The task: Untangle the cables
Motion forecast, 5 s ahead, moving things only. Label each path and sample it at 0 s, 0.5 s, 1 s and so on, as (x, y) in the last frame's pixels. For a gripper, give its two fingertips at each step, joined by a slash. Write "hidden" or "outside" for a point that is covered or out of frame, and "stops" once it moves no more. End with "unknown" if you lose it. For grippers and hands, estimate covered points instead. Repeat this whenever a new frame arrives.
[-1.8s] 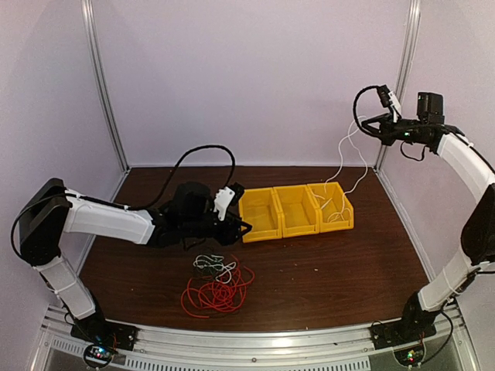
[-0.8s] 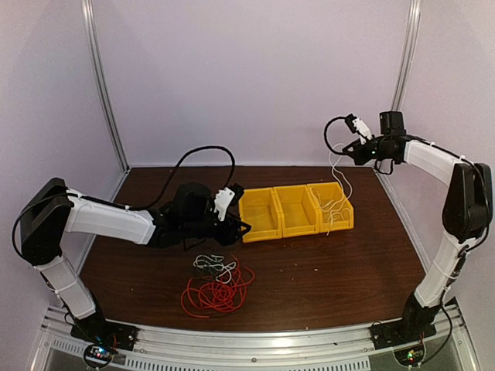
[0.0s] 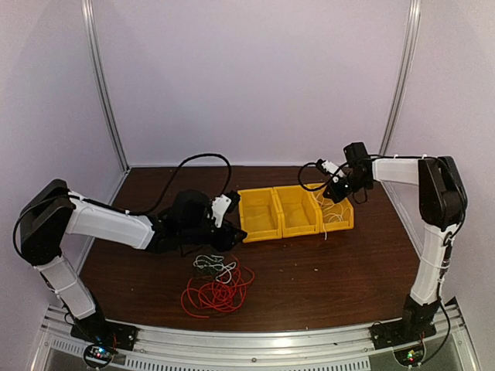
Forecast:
robot's left gripper: (236, 228)/(246, 235) (236, 228)/(246, 234) (223, 215)/(234, 223) (202, 198)/(217, 207) (200, 196)/(214, 205) (201, 196)/(215, 204) (202, 197)/(216, 206) stops
robot's right gripper: (324, 196)/(324, 195) (327, 194)/(328, 193) (330, 185)/(337, 180) (309, 193)/(316, 187) (308, 191)/(313, 188) (304, 193)/(310, 189) (310, 192)/(310, 192) (328, 195)/(328, 195) (329, 206)/(330, 206) (336, 205)/(341, 201) (326, 229)/(331, 224)

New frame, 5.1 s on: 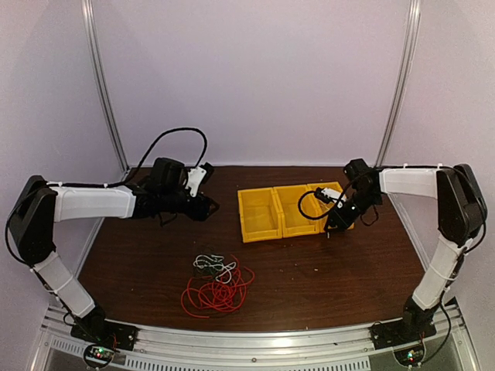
white cable: (216, 267) (216, 267) (216, 267) (216, 267) (216, 267) (216, 267) (216, 266) (215, 263) (212, 255) (218, 246) (235, 201)
robot's left gripper: (205, 199)/(218, 208) (205, 200)/(218, 209) (205, 200)/(218, 209) (197, 196)/(211, 205) (176, 221)/(193, 228) (159, 223)/(177, 224) (160, 222)/(178, 224) (174, 221)/(189, 225) (192, 210)/(202, 222) (218, 213)/(223, 223) (227, 222)/(232, 227)
robot's right gripper: (325, 230)/(330, 226) (325, 228)/(325, 227) (327, 213)/(327, 213) (334, 196)/(340, 189) (282, 202)/(284, 193) (221, 247)/(222, 241) (220, 257)/(220, 254) (223, 252)/(223, 252) (215, 221)/(215, 221) (216, 205)/(216, 205) (228, 175)/(228, 175)

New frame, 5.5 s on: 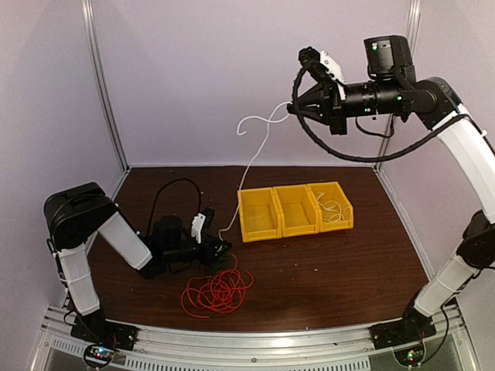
white cable: (253, 153) (299, 131) (323, 134) (323, 148) (325, 165) (306, 170) (297, 157) (301, 152) (300, 143) (298, 135) (293, 139)
robot's left gripper: (226, 243)/(231, 245) (228, 242)/(233, 244) (226, 225)/(238, 229) (218, 207)/(233, 214) (227, 195)/(238, 205) (223, 200)/(233, 208) (186, 229)/(209, 246) (211, 168)/(237, 184) (259, 187)/(275, 205) (278, 187)/(290, 202) (287, 192)/(296, 206)
robot's right gripper: (288, 109)/(288, 109) (333, 78)/(333, 78) (337, 95)/(337, 95) (344, 108)/(344, 108) (345, 118)/(345, 118) (326, 125)/(326, 125) (323, 111)/(323, 111) (317, 105)/(317, 105) (315, 87)/(315, 86) stops

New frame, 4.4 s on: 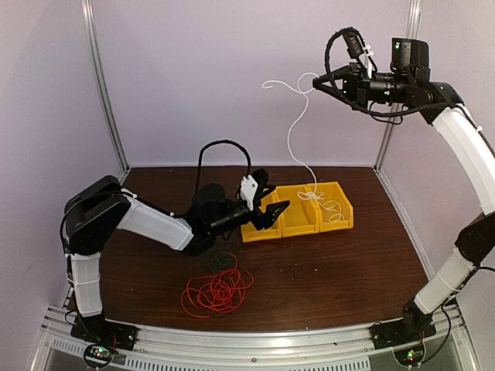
white cable: (299, 134) (293, 139) (292, 135) (292, 134) (293, 127) (293, 118) (302, 102) (331, 89) (344, 112) (338, 141) (331, 171)
robot's left gripper: (276, 188)/(289, 203) (285, 191)/(295, 205) (290, 195)/(298, 207) (293, 189)/(300, 199) (297, 192)/(301, 197) (291, 183)/(294, 185) (266, 186)/(268, 186) (232, 176)/(236, 176) (202, 156)/(212, 157) (161, 134)/(180, 130) (166, 127)/(180, 127)
robot's right gripper: (314, 84)/(314, 84) (314, 84)/(314, 84) (314, 83)/(314, 83) (314, 84)/(314, 84) (314, 84)/(314, 84) (315, 80)/(315, 80) (339, 56)/(339, 56) (367, 43)/(367, 43) (361, 60)/(361, 59) (346, 105)/(346, 105) (341, 138)/(341, 138)

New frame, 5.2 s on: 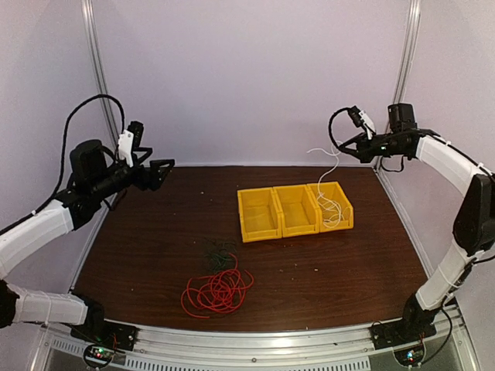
white cable: (328, 185) (329, 180) (329, 194) (329, 202) (329, 206) (330, 209) (329, 207) (329, 206) (329, 207) (330, 207) (331, 210)
robot's left gripper: (152, 151)/(174, 162) (142, 165)/(166, 174) (144, 166)/(167, 175) (146, 168)/(169, 177) (147, 168)/(169, 178) (148, 168)/(170, 179) (150, 168)/(172, 179) (152, 171)/(174, 182) (155, 174)/(176, 184) stops
robot's right gripper: (341, 148)/(341, 148) (344, 130)/(344, 130) (338, 168)/(338, 168) (329, 190)/(329, 190) (330, 205)/(330, 205) (329, 210)/(330, 210) (335, 203)/(340, 199) (333, 205)/(339, 201) (332, 208)/(332, 208) (330, 201)/(330, 201) (327, 201)/(327, 201)

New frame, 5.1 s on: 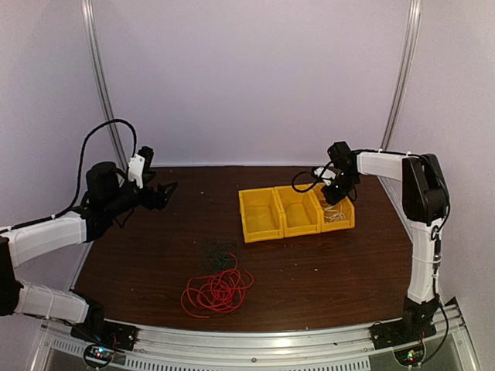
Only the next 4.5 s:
robot's left gripper: (156, 174)/(177, 184) (157, 174)/(177, 185) (157, 174)/(177, 185) (157, 174)/(177, 185) (157, 174)/(177, 185) (158, 174)/(177, 184) (166, 191)/(182, 195) (164, 205)/(179, 209) (167, 205)/(182, 210) (170, 208)/(184, 212)
robot's right gripper: (327, 202)/(328, 201) (329, 185)/(334, 182) (323, 196)/(327, 193) (325, 205)/(325, 205) (325, 210)/(325, 210) (329, 188)/(335, 184) (299, 188)/(303, 181) (240, 227)/(240, 222) (227, 241)/(229, 235) (266, 192)/(268, 188)

